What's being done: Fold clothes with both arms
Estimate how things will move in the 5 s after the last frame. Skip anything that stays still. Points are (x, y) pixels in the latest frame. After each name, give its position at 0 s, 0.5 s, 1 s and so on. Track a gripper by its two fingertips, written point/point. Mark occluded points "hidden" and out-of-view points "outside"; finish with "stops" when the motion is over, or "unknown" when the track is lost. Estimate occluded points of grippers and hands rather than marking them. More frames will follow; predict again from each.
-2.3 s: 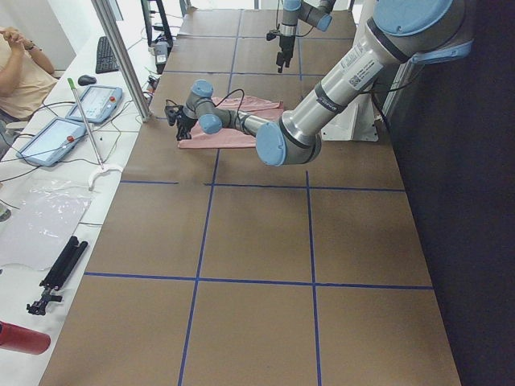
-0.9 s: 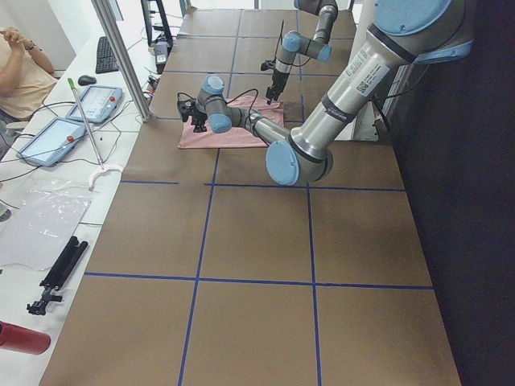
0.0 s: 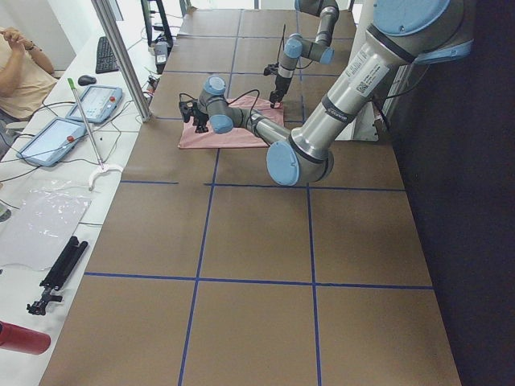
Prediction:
robot's left gripper: (197, 132)/(195, 126) (198, 136)/(196, 129) (198, 138)/(196, 131) (202, 133)/(199, 127) (249, 124)/(246, 117) (278, 135)/(273, 128) (288, 146)/(282, 139) (290, 146)/(284, 138) (292, 146)/(286, 139) (292, 147)/(288, 141) (291, 144)/(291, 144)
robot's right gripper: (272, 108)/(279, 102) (271, 107)/(277, 103) (271, 106)/(271, 105) (271, 104)/(271, 104) (278, 100)/(278, 100) stops

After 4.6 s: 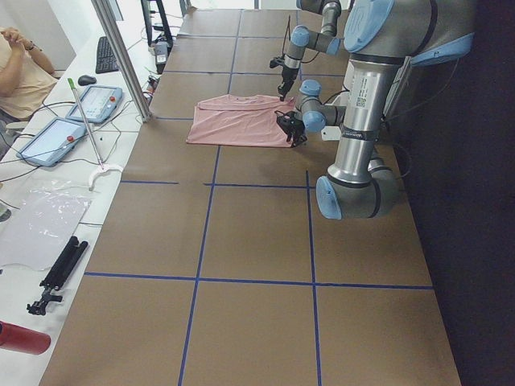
pink shirt: (241, 121) (242, 120) (242, 120) (238, 121) (234, 123) (230, 121) (225, 119) stops
robot's left gripper: (292, 146)/(288, 141) (292, 143)/(291, 143) (296, 120)/(296, 119) (268, 101)/(268, 101) (231, 119)/(231, 119) (196, 148)/(195, 143) (196, 158)/(195, 142) (192, 177)/(197, 158) (184, 221)/(199, 198) (179, 263)/(198, 238) (199, 283)/(213, 254)
robot's right gripper: (282, 101)/(282, 101) (281, 101)/(281, 101) (282, 93)/(282, 93) (261, 80)/(261, 80) (229, 90)/(230, 90) (201, 102)/(203, 101) (195, 87)/(202, 82) (201, 56)/(206, 51) (223, 27)/(223, 22) (234, 8)/(233, 2) outside

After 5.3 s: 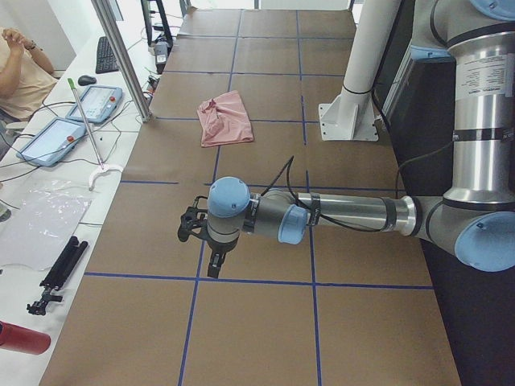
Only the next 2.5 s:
robot's left gripper: (215, 272)/(224, 244) (228, 262)/(235, 236) (240, 258)/(247, 232) (240, 251)/(248, 226) (243, 249)/(251, 224) (248, 255)/(254, 229)
robot's right gripper: (260, 1)/outside (260, 6)/(258, 1) (262, 10)/(259, 5) (261, 10)/(257, 5) (258, 14)/(254, 8) (258, 15)/(254, 9)

